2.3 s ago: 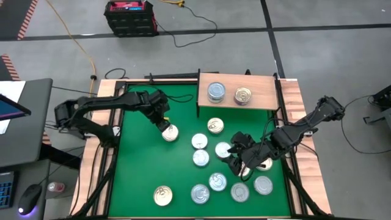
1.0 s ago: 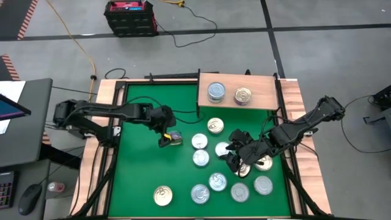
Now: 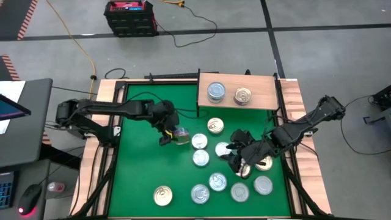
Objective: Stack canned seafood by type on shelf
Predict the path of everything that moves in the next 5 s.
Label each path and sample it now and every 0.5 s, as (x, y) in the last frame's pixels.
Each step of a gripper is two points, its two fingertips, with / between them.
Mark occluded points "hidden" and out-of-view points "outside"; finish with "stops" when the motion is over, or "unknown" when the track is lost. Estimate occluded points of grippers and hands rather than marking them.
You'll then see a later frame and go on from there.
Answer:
gold pull-tab can: (181, 136) (210, 110) (224, 97) (226, 89) (229, 83) (230, 82) (229, 85) (229, 89) (241, 94) stops
robot's left gripper: (177, 133)/(177, 139) (206, 108)/(206, 112) (217, 99)/(218, 100) (220, 88)/(220, 88) (223, 84)/(223, 85) (223, 83)/(223, 83) (223, 85)/(222, 86) (224, 78)/(223, 81) (215, 68)/(219, 75) (220, 89)/(221, 100) (228, 92)/(228, 102)
robot's right gripper: (222, 157)/(227, 148) (230, 125)/(236, 120) (233, 110)/(241, 107) (236, 105)/(241, 103) (231, 96)/(232, 93) (231, 89)/(233, 87) (230, 84)/(231, 82) (232, 87)/(232, 85) (242, 92)/(246, 92) stops

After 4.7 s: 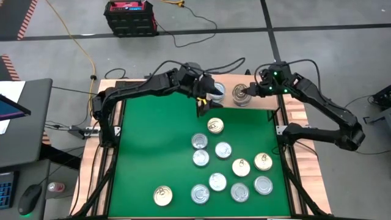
robot's left gripper: (222, 95)/(222, 106) (227, 93)/(228, 102) (207, 94)/(209, 103) (199, 92)/(201, 102) (199, 93)/(202, 102) (210, 101)/(213, 110) (226, 101)/(230, 111) (228, 97)/(232, 109) (224, 94)/(228, 104) (216, 109)/(218, 118) (185, 106)/(187, 115)
robot's right gripper: (242, 91)/(246, 92) (243, 92)/(248, 93) (243, 93)/(248, 94) (242, 97)/(247, 100) (241, 93)/(246, 96) (242, 94)/(247, 96) (246, 95)/(251, 97) (247, 97)/(253, 98) (253, 104)/(260, 99) (245, 108)/(253, 103) (236, 102)/(245, 98)

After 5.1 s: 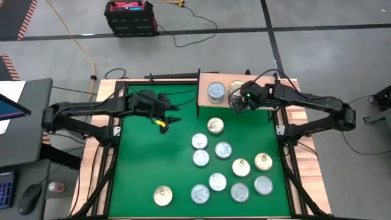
gold pull-tab can: (162, 196) (162, 196) (162, 196) (164, 193) (169, 185) (171, 169) (173, 152) (175, 150) (171, 154) (168, 159) (172, 153)
robot's left gripper: (180, 111)/(181, 120) (168, 150)/(166, 159) (168, 178)/(168, 186) (165, 181)/(166, 187) (167, 174)/(167, 174) (167, 161)/(167, 161) (164, 144)/(164, 144) (169, 143)/(171, 148) (169, 142)/(175, 154) (165, 147)/(170, 156) (171, 145)/(173, 152)
robot's right gripper: (236, 103)/(244, 99) (224, 126)/(230, 120) (228, 151)/(233, 142) (232, 161)/(235, 151) (230, 162)/(233, 153) (228, 162)/(232, 152) (227, 158)/(231, 148) (224, 150)/(228, 141) stops

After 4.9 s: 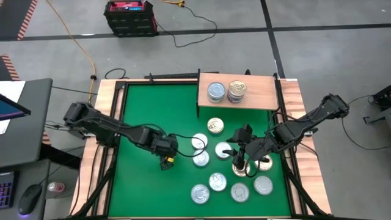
gold pull-tab can: (167, 160) (191, 124) (222, 89) (233, 87) (237, 87) stops
robot's left gripper: (169, 149)/(171, 155) (191, 120)/(192, 128) (221, 84)/(220, 93) (236, 83)/(234, 91) (236, 82)/(233, 89) (235, 84)/(232, 94) (237, 86)/(234, 96) (241, 82)/(238, 93) (229, 106)/(226, 117) (225, 143)/(222, 153) (212, 146)/(213, 157)
robot's right gripper: (224, 152)/(227, 142) (232, 134)/(237, 127) (236, 123)/(243, 120) (241, 129)/(248, 128) (241, 128)/(248, 127) (239, 128)/(246, 127) (239, 127)/(246, 126) (238, 127)/(245, 126) (245, 138)/(252, 134) (244, 161)/(249, 156) (250, 163)/(253, 159)

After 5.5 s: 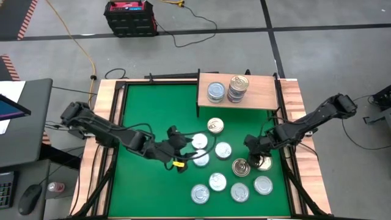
gold pull-tab can: (241, 167) (240, 169) (241, 158) (239, 156) (239, 156) (239, 156) (239, 156) (242, 150) (238, 108) (240, 77) (239, 78)
robot's left gripper: (194, 140)/(197, 152) (189, 135)/(193, 147) (189, 138)/(193, 149) (188, 139)/(193, 149) (190, 135)/(194, 145) (190, 136)/(194, 146) (190, 137)/(194, 147) (190, 137)/(194, 146) (209, 134)/(211, 145) (202, 141)/(204, 152) (193, 134)/(196, 145)
robot's right gripper: (247, 162)/(250, 157) (246, 161)/(248, 157) (250, 148)/(252, 145) (245, 155)/(246, 147) (242, 159)/(245, 148) (240, 162)/(242, 150) (238, 163)/(241, 151) (245, 159)/(246, 151) (238, 108)/(241, 99) (240, 83)/(243, 73) (240, 82)/(243, 72)

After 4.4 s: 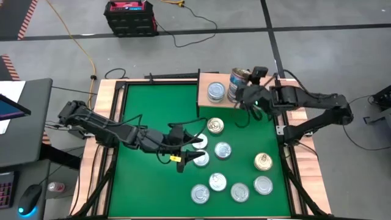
robot's left gripper: (204, 140)/(206, 152) (194, 135)/(197, 146) (191, 133)/(194, 145) (191, 135)/(193, 147) (189, 136)/(189, 148) (188, 142)/(191, 151) (189, 136)/(195, 140) (189, 135)/(191, 136) (190, 135)/(194, 136) (189, 138)/(193, 140) (190, 141)/(190, 141)
robot's right gripper: (241, 82)/(244, 73) (240, 83)/(243, 73) (237, 87)/(240, 76) (239, 89)/(241, 77) (238, 90)/(242, 78) (230, 123)/(233, 112) (223, 162)/(226, 154) (227, 174)/(229, 168) (225, 171)/(227, 166) stops

